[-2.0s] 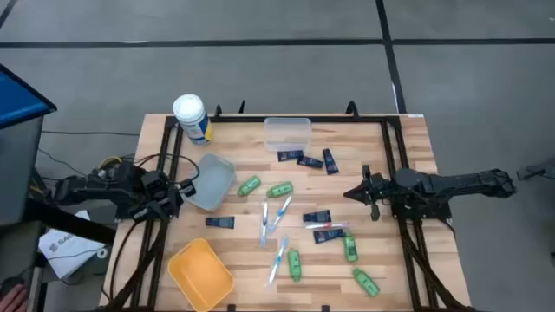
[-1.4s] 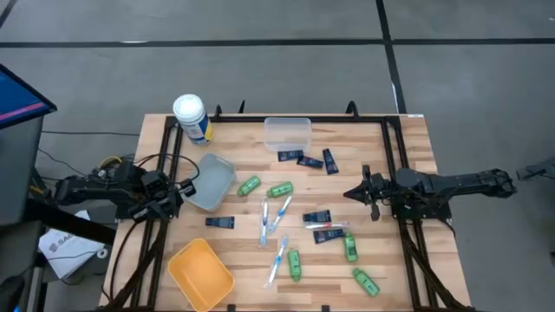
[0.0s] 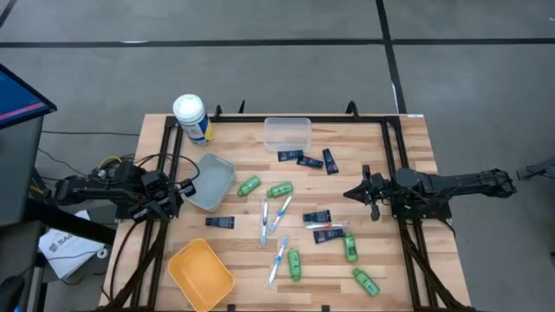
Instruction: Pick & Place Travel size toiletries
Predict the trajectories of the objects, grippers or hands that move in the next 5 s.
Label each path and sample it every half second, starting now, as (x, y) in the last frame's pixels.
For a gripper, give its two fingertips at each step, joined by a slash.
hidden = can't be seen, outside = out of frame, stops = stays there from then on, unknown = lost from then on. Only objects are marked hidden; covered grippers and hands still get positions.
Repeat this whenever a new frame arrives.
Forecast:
dark blue tube: (330, 161) (330, 161) (330, 161) (330, 161) (330, 161) (330, 161) (334, 159) (339, 157) (313, 120) (292, 120) (296, 127)
robot's right gripper: (343, 194)/(343, 194) (343, 196)/(343, 196) (343, 194)/(343, 194) (353, 158)/(353, 153) (331, 135)/(343, 128) (325, 154)/(336, 148) (325, 161)/(334, 155) (335, 154)/(336, 154) (309, 114)/(310, 114) (290, 118)/(291, 117) (293, 124)/(293, 123)

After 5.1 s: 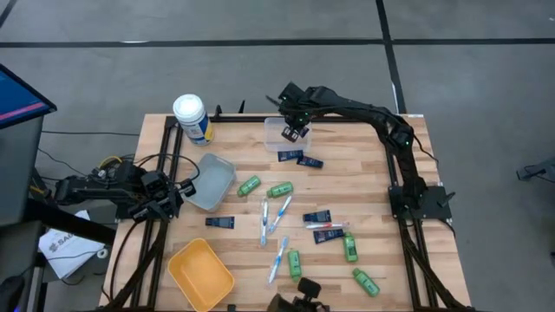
robot's right gripper: (292, 125)/(293, 124) (288, 125)/(288, 124) (289, 135)/(289, 133) (295, 134)/(296, 121) (335, 128)/(339, 115) (334, 156)/(338, 145) (322, 167)/(324, 156) (321, 170)/(322, 160) (315, 167)/(317, 154) (315, 170)/(317, 159) (322, 168)/(322, 164)

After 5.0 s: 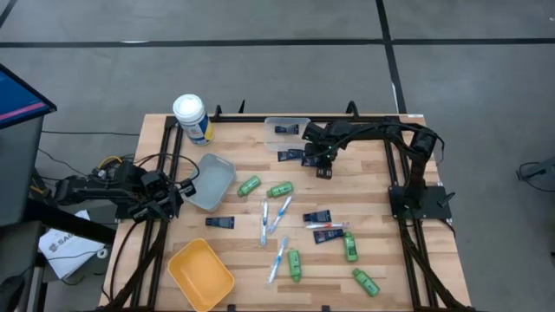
dark blue tube: (314, 161) (309, 145) (279, 125) (283, 138) (284, 142) stops
dark blue tube: (317, 217) (317, 217) (317, 217) (317, 217) (317, 217) (317, 217) (317, 217) (316, 216) (316, 214) (317, 205) (317, 205)
robot's right gripper: (322, 168)/(322, 164) (316, 150)/(316, 145) (287, 131)/(288, 125) (289, 140)/(290, 134) (294, 137)/(295, 124) (321, 155)/(321, 144) (317, 201)/(315, 188) (314, 217)/(310, 205) (310, 208)/(308, 197) (305, 202)/(303, 191) (303, 204)/(301, 189)

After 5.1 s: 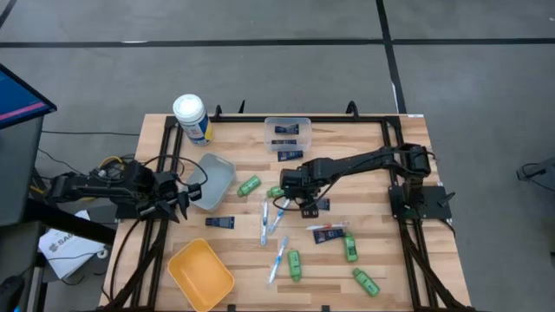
dark blue tube: (317, 205) (317, 204) (317, 200) (316, 196) hidden (281, 135) stops
robot's left gripper: (186, 219)/(180, 222) (186, 219)/(180, 222) (177, 218)/(170, 221) (164, 217)/(157, 220) (169, 218)/(162, 221) (167, 220)/(160, 223) stops
robot's right gripper: (303, 207)/(302, 192) (305, 208)/(304, 195) (305, 203)/(304, 197) (294, 178)/(294, 172) (274, 125)/(276, 119) (276, 129)/(277, 122) (288, 131)/(292, 117) (317, 132)/(325, 121) (323, 195)/(327, 183) (341, 235)/(341, 220) (341, 245)/(340, 229)

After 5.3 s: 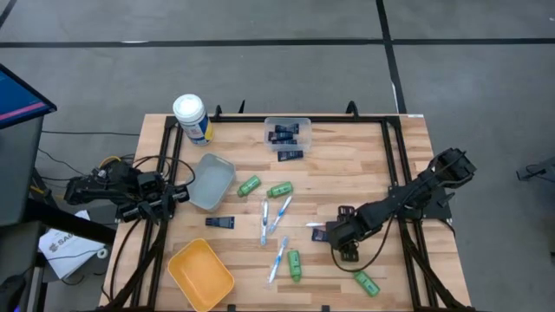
dark blue tube: (327, 236) (323, 223) (318, 210) (305, 127) (294, 130) (290, 133) (296, 135) stops
robot's right gripper: (339, 246)/(339, 231) (337, 241)/(337, 235) (327, 213)/(327, 207) (311, 138)/(314, 134) (302, 139)/(307, 134) (302, 137)/(309, 130) (309, 134)/(319, 126) (310, 164)/(313, 152) (297, 164)/(298, 152) stops

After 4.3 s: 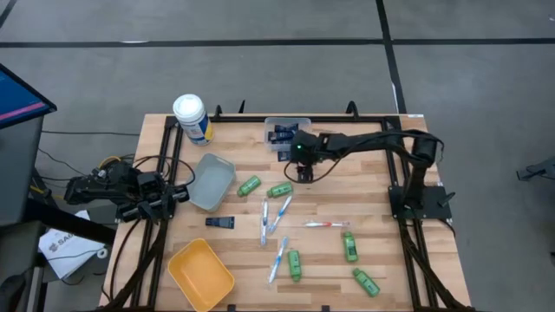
robot's right gripper: (296, 167)/(298, 155) (298, 174)/(298, 162) (300, 160)/(302, 149) (299, 170)/(300, 159) (296, 165)/(297, 154) (297, 157)/(297, 148) (297, 157)/(297, 149) (298, 156)/(299, 148) (300, 159)/(301, 152) (294, 174)/(294, 167) (294, 163)/(296, 150)

